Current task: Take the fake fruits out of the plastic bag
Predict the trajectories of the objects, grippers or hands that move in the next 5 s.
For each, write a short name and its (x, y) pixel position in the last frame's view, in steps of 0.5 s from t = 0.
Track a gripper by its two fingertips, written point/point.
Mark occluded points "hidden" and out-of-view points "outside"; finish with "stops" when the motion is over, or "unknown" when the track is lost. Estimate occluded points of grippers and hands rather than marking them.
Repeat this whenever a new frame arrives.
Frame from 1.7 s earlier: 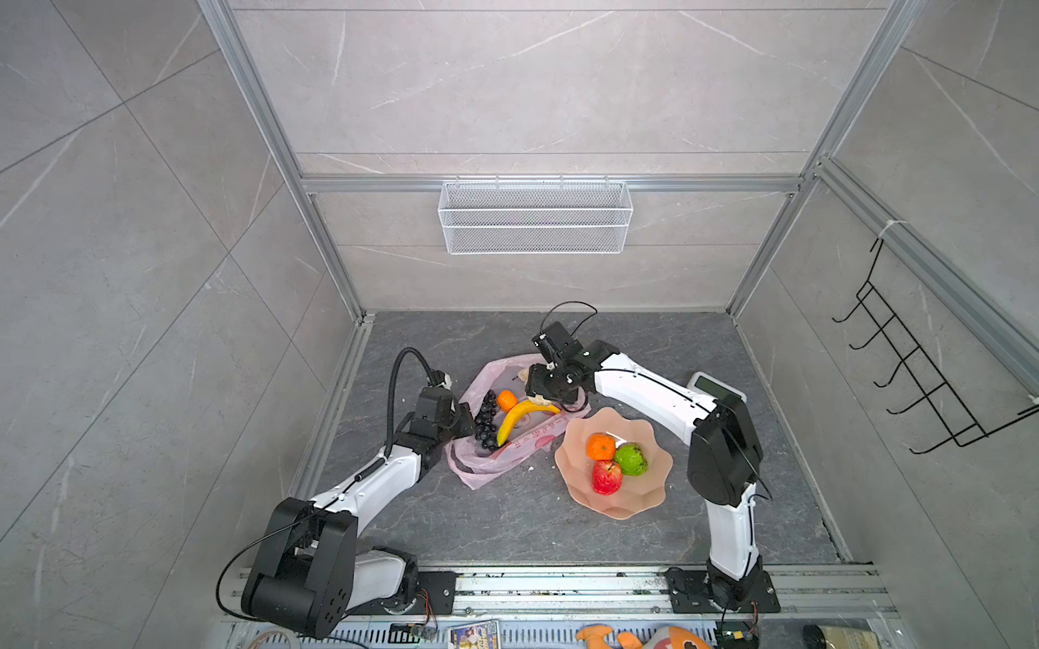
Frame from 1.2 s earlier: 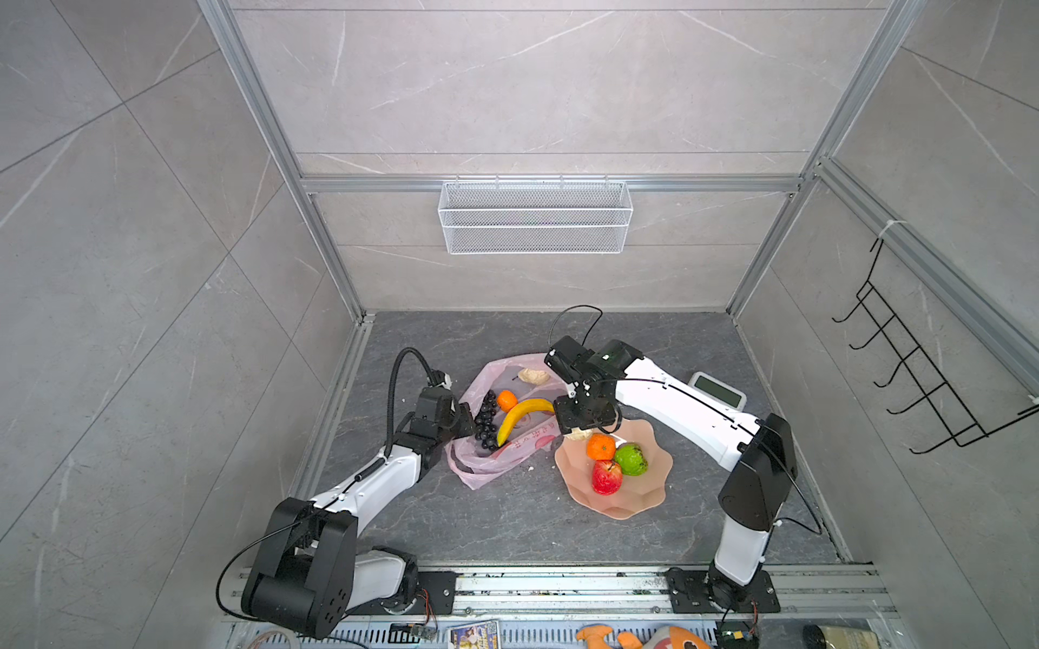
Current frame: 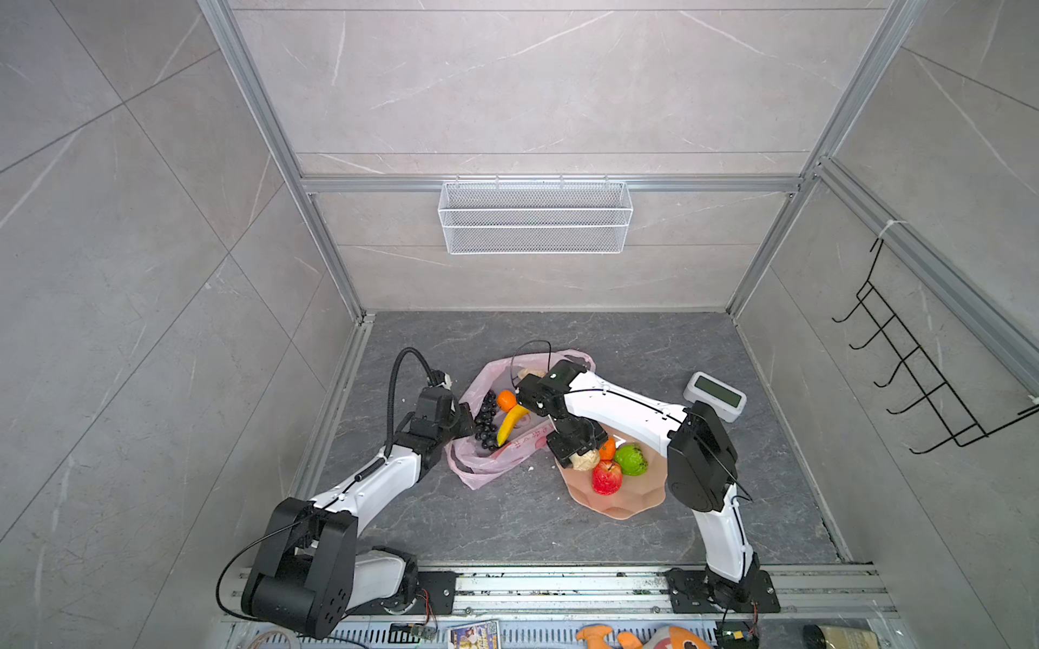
left gripper: (469, 415)/(471, 422) (469, 415)/(471, 422) (469, 415)/(471, 422) (469, 415)/(471, 422) (470, 406)/(472, 413) (473, 397)/(474, 403) stops
right gripper: (568, 464)/(596, 449) (567, 467)/(597, 451) (565, 469)/(599, 453) (554, 443)/(584, 430) (534, 417)/(555, 420) (525, 408)/(545, 416) (523, 389)/(545, 394) (523, 383)/(547, 388) (524, 379)/(548, 384) (526, 382)/(550, 387) (527, 388)/(547, 394)

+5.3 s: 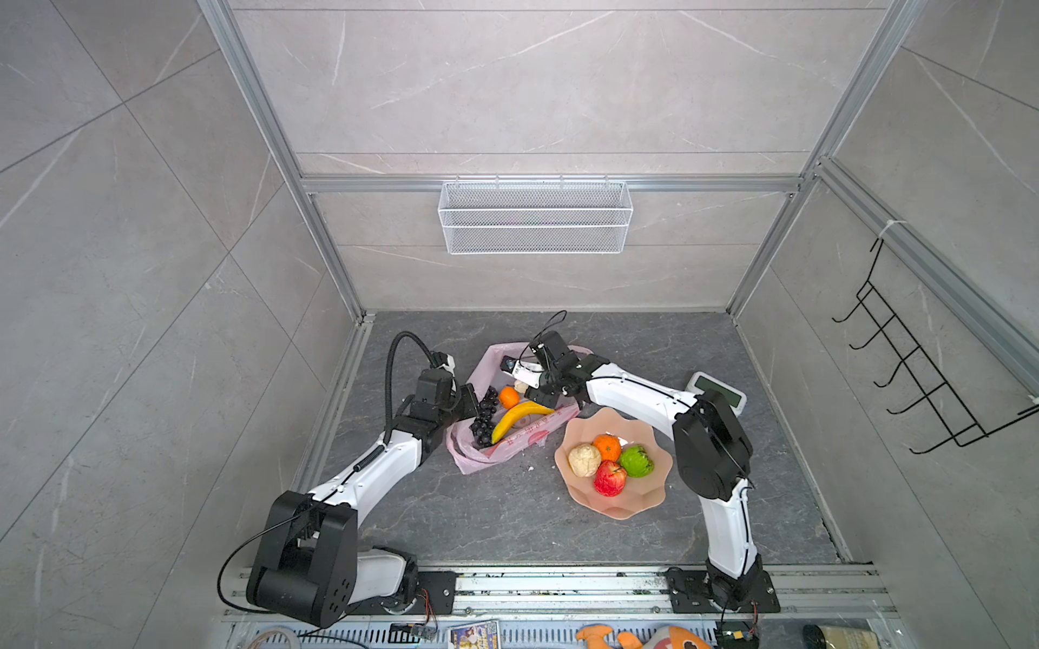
pale yellow pear: (528, 386) (558, 378) (605, 422) (632, 456) (638, 469) (638, 472) stops
right gripper: (526, 393)/(542, 399) (555, 391)/(568, 375) (598, 435)/(616, 422) (624, 468)/(647, 461) (628, 478)/(653, 473) (628, 480)/(653, 475) (628, 480)/(653, 475) (627, 479)/(654, 472) (574, 453)/(600, 449) (518, 425)/(542, 424) (492, 412)/(515, 412)

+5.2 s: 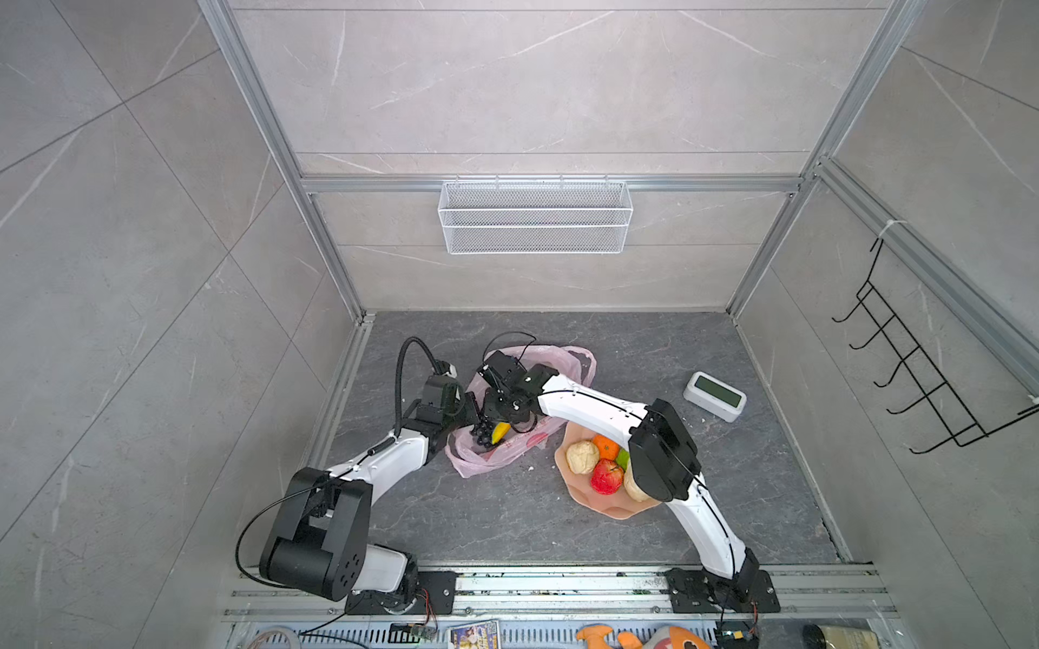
right gripper: (492, 412)/(516, 412) (497, 409)/(520, 408) (502, 410)/(523, 407) (502, 410)/(523, 407) (507, 410)/(529, 406) (543, 424)/(564, 419) (585, 449)/(606, 442) (602, 461)/(623, 451) stops

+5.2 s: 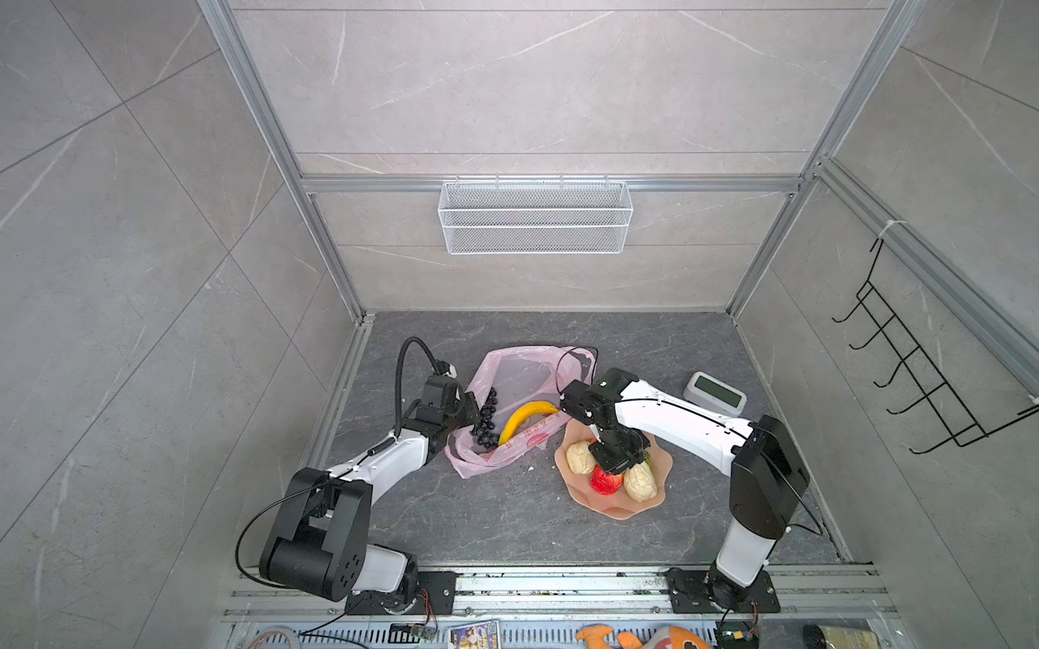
right gripper: (601, 467)/(628, 456) (599, 458)/(627, 448) (541, 399)/(560, 409) (510, 420)/(529, 428) (510, 443)/(530, 449) (503, 425)/(527, 428) (504, 425)/(529, 428) (507, 423)/(529, 428) (508, 422)/(526, 425) (503, 401)/(521, 406) (515, 408)/(532, 413)

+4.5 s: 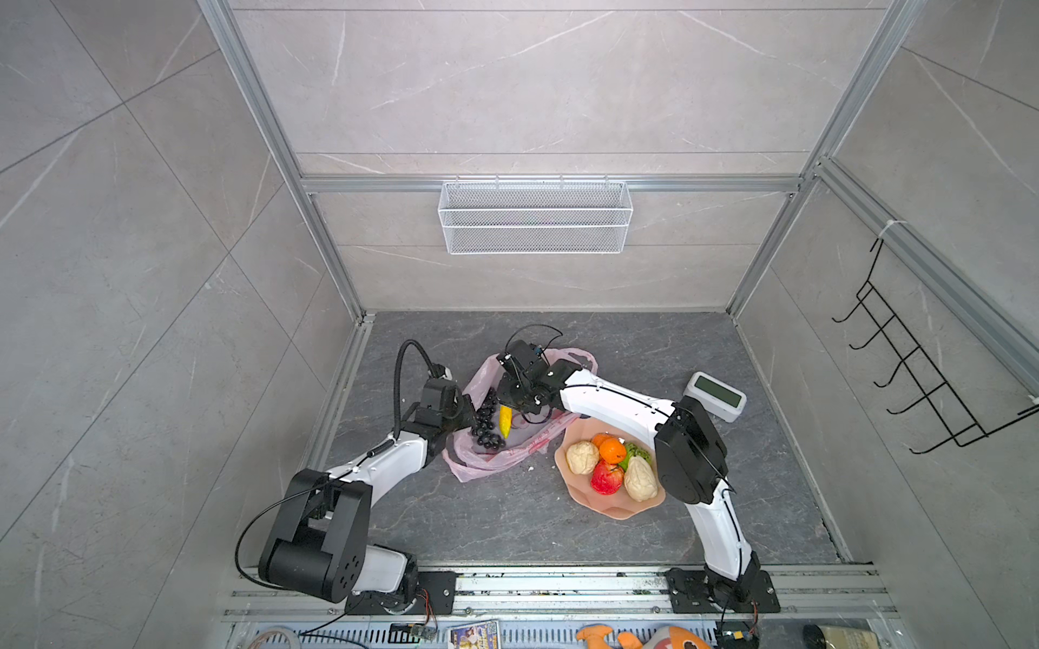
yellow banana: (513, 404) (525, 411) (558, 422) (588, 438) (594, 461) (602, 482) (604, 488) (604, 490) hidden hidden hidden
right gripper: (503, 401)/(521, 406) (515, 408)/(532, 413) (552, 430)/(570, 435) (593, 461)/(611, 463) (607, 485)/(619, 481) (611, 505)/(620, 493) (607, 510)/(616, 497) (603, 512)/(613, 499) (602, 515)/(613, 499) (601, 518)/(615, 498) (589, 492)/(607, 486)

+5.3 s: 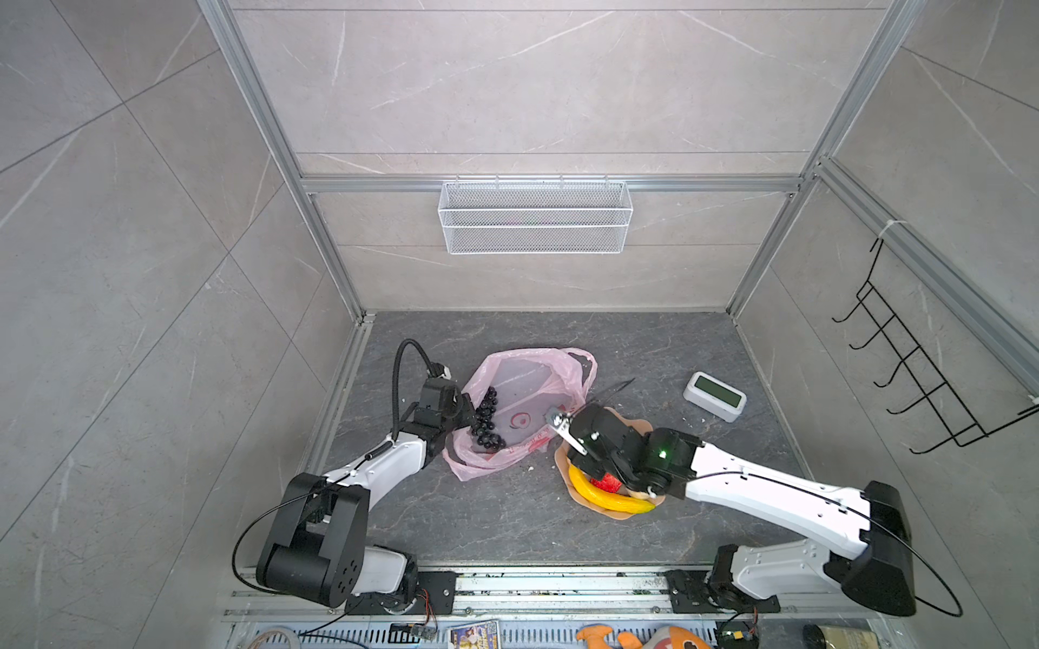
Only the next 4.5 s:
pink plastic bag: (518, 412) (503, 412) (500, 412) (486, 412) (489, 414) (490, 416) (489, 417) (486, 414) stops
dark grape bunch: (485, 422) (476, 420) (471, 420) (461, 420) (463, 422) (467, 426) (466, 425) (465, 422) (465, 420) (469, 415)
left gripper: (469, 407)/(471, 414) (453, 417)/(455, 423) (450, 420)/(451, 427) (443, 436)/(444, 442) stops
right gripper: (578, 466)/(599, 474) (500, 407)/(510, 425) (464, 433)/(479, 453) (477, 456)/(489, 476) (466, 439)/(480, 459) (454, 430)/(476, 446) (450, 427)/(474, 440) (447, 427)/(471, 437) (449, 426)/(468, 434) (455, 422)/(471, 428)

